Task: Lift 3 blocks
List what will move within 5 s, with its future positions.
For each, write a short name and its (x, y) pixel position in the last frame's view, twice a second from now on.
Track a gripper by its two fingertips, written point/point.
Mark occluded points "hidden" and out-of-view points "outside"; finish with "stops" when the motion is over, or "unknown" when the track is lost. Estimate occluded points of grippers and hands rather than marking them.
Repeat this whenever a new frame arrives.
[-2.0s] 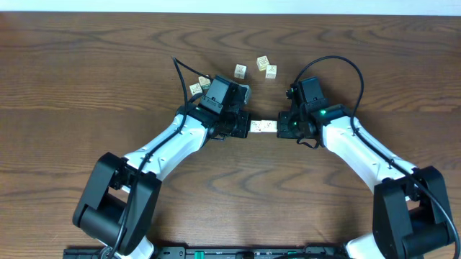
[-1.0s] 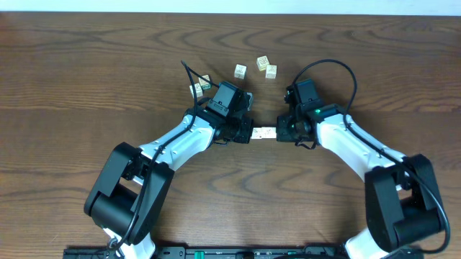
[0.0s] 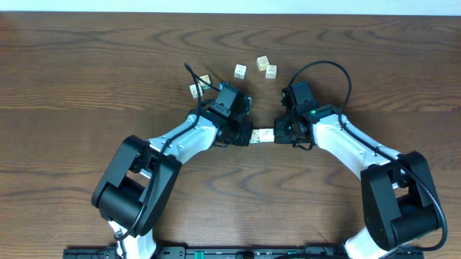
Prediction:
robot's left gripper: (248, 136)/(249, 136) (248, 136)/(249, 136) (249, 138)/(250, 139) (245, 140)/(247, 141) (230, 124)/(234, 124) (180, 60)/(198, 59) (150, 64)/(180, 64) (148, 64)/(181, 64) (149, 74)/(182, 76) (119, 73)/(157, 73) (74, 102)/(117, 103)
robot's right gripper: (281, 134)/(281, 134) (282, 135)/(282, 135) (285, 143)/(285, 143) (290, 144)/(290, 144) (297, 124)/(305, 124) (299, 60)/(333, 64) (306, 49)/(341, 55) (306, 67)/(341, 71) (306, 77)/(341, 80) stops

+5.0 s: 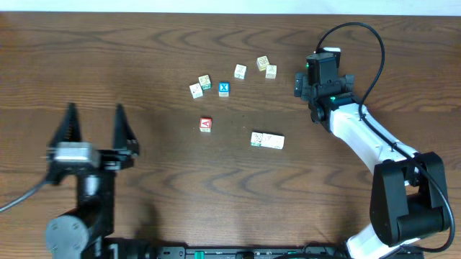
robot's left gripper: (74, 102)/(117, 103) (105, 130)/(140, 131) (113, 138)/(146, 139) (120, 147)/(150, 146) stops
robot's right gripper: (306, 78)/(341, 81) (306, 78)/(341, 81) (306, 78)/(341, 81) (306, 78)/(341, 81) (306, 78)/(341, 81) (315, 88)/(352, 90) (424, 100)/outside (367, 136)/(410, 140) (349, 139)/(389, 142) (341, 145)/(378, 149) (340, 145)/(378, 148)

